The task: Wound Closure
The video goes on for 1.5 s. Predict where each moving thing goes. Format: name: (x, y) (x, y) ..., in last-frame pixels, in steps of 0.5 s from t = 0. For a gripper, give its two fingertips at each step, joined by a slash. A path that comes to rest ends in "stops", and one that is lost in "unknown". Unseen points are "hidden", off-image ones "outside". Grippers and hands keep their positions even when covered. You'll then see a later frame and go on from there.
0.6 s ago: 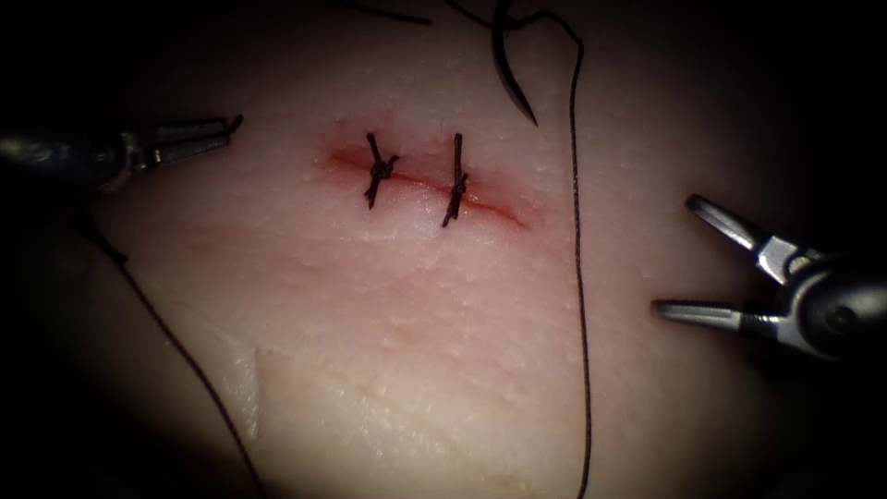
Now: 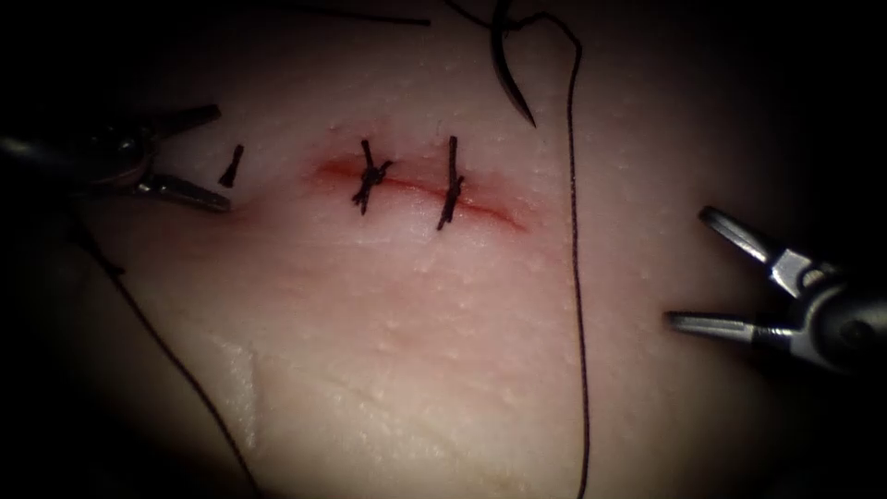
short black suture offcut: (231, 166) (233, 152) (234, 143) (234, 143)
left gripper: (219, 111)/(229, 205) (238, 103)/(254, 217) (255, 127)/(270, 256) (265, 183)/(269, 319)
right gripper: (701, 212)/(665, 320) (713, 199)/(674, 314) (692, 188)/(656, 316) (636, 184)/(606, 328)

